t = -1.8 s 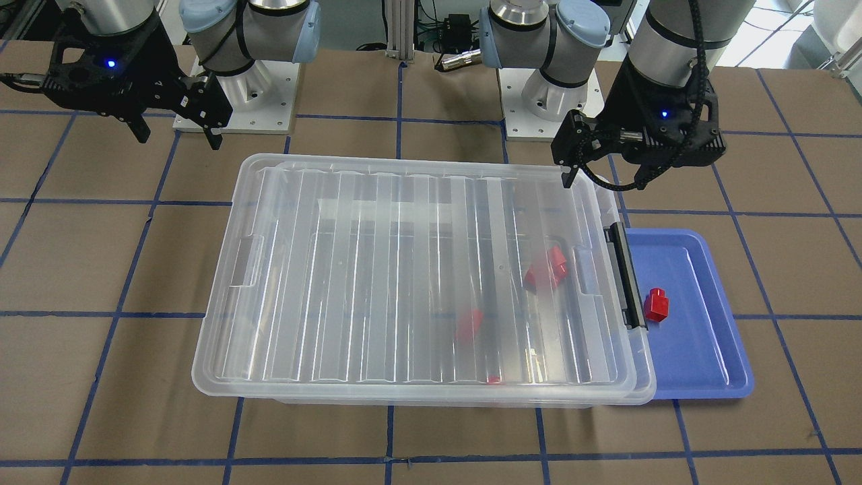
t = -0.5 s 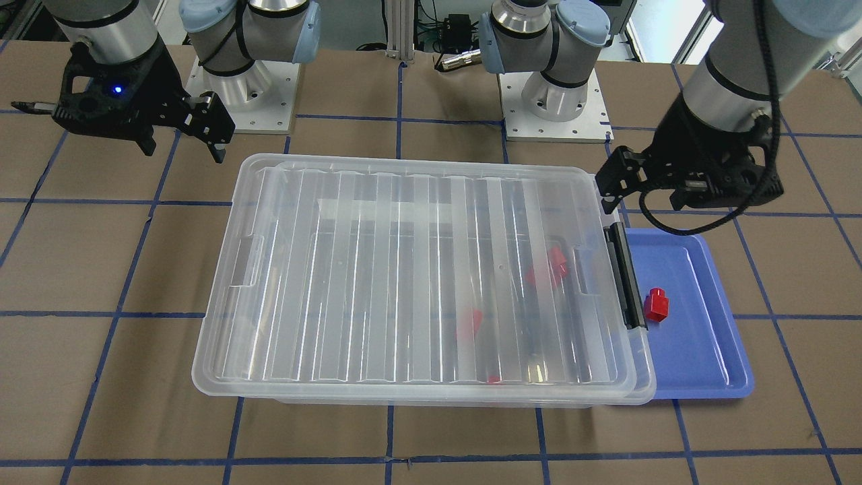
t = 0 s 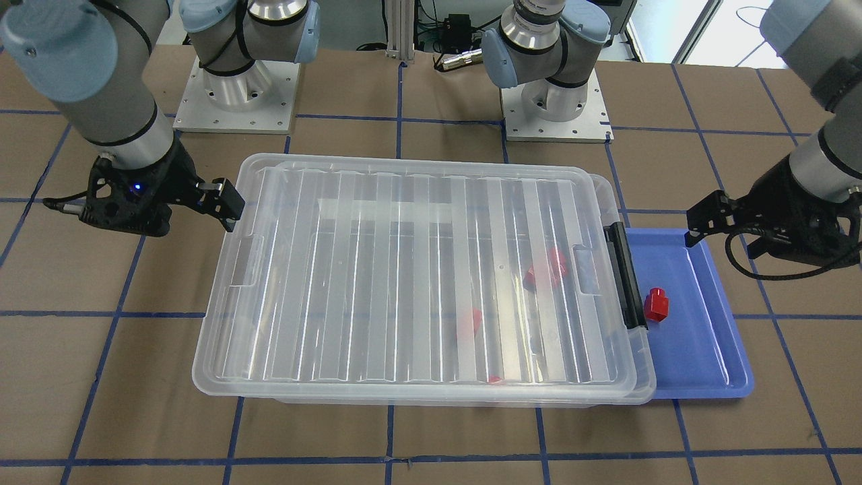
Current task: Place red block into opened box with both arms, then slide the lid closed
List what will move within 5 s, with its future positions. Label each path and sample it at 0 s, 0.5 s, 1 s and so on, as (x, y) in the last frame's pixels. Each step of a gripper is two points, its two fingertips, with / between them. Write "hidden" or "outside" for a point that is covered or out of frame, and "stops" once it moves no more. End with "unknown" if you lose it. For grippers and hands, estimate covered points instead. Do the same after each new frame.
clear plastic lid: (416, 273) (416, 273) (416, 273) (410, 273) (391, 273) (367, 272) (347, 271) (327, 271) (308, 270) (296, 269) (292, 269)
red block: (656, 304) (656, 304) (656, 304) (656, 304) (656, 304) (660, 302) (671, 295) (683, 287) (638, 277) (578, 277) (555, 289)
robot's left gripper: (744, 254)/(686, 243) (745, 299)/(695, 281) (716, 308)/(670, 288) (693, 314)/(647, 295) (682, 312)/(638, 296) (666, 311)/(640, 301) (678, 312)/(661, 306) (700, 291)/(680, 284) (637, 262)/(615, 258) (578, 277)/(558, 276) (557, 288)/(538, 288)
robot's right gripper: (229, 224)/(170, 215) (231, 249)/(174, 240) (232, 254)/(176, 245) (229, 258)/(173, 249) (210, 260)/(153, 250) (181, 261)/(123, 250) (159, 262)/(99, 253) (136, 260)/(75, 254) (116, 257)/(52, 252) (111, 257)/(46, 254) (105, 256)/(41, 252)

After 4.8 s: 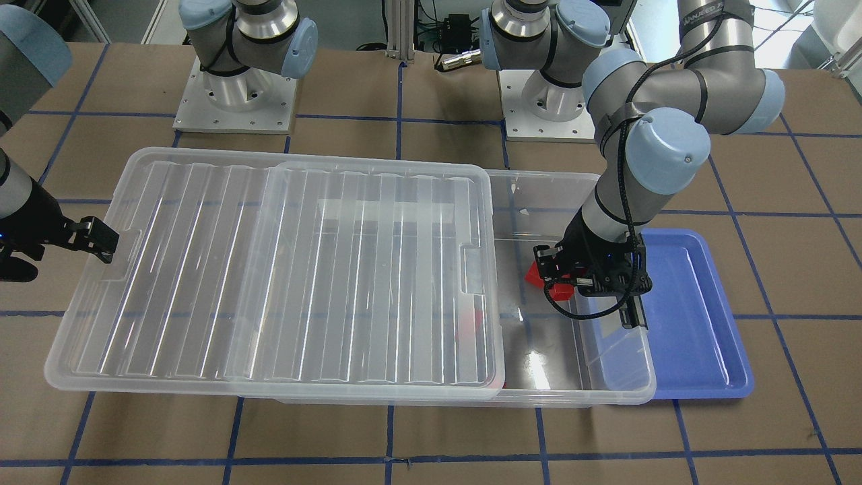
clear plastic lid: (292, 269) (291, 269) (290, 269) (290, 269) (290, 269) (290, 269) (290, 269) (290, 269) (290, 269) (321, 271) (352, 273)
red block: (560, 287) (547, 293) (535, 299) stops
robot's left gripper: (565, 284)/(546, 285) (544, 293)/(526, 293) (541, 296)/(523, 295) (541, 295)/(524, 295) (560, 299)/(529, 298) (586, 290)/(533, 289) (599, 240)/(536, 240) (615, 175)/(544, 171) (616, 179)/(549, 167) (610, 175)/(544, 163) (613, 172)/(547, 162)
robot's right gripper: (107, 256)/(42, 253) (100, 253)/(35, 249) (75, 237)/(2, 230) (74, 236)/(1, 230) (71, 239)/outside (69, 243)/outside (65, 250)/outside (64, 254)/outside (78, 259)/(12, 252) (95, 260)/(30, 256) (140, 266)/(75, 263)

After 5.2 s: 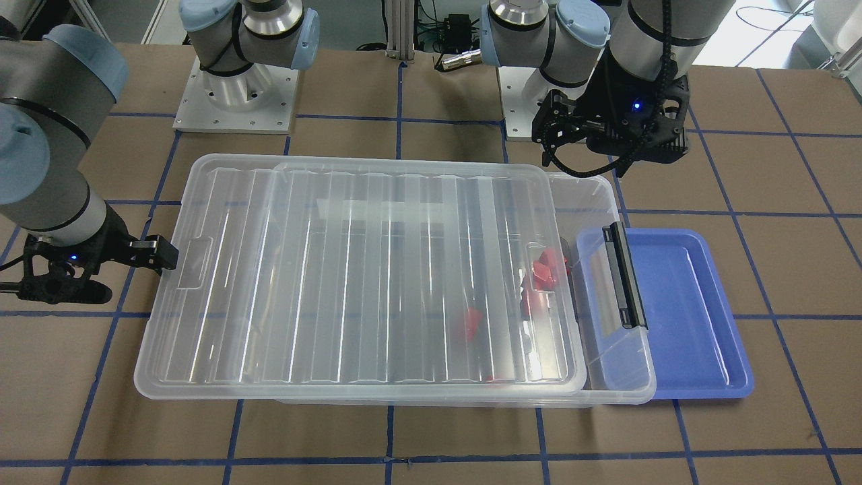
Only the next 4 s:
clear plastic lid: (366, 273) (380, 273) (394, 273) (401, 273) (406, 273) (412, 273) stops
robot's left gripper: (614, 172)/(547, 162) (614, 173)/(548, 163) (619, 180)/(552, 170) (630, 182)/(563, 174) (637, 182)/(569, 175) (637, 182)/(569, 175) (637, 184)/(569, 177) stops
robot's right gripper: (161, 269)/(98, 266) (188, 272)/(126, 268) (192, 273)/(130, 269) (200, 271)/(138, 268) (204, 270)/(142, 267) (208, 272)/(146, 267) (197, 254)/(130, 248) (209, 221)/(144, 211) (207, 183)/(140, 173)

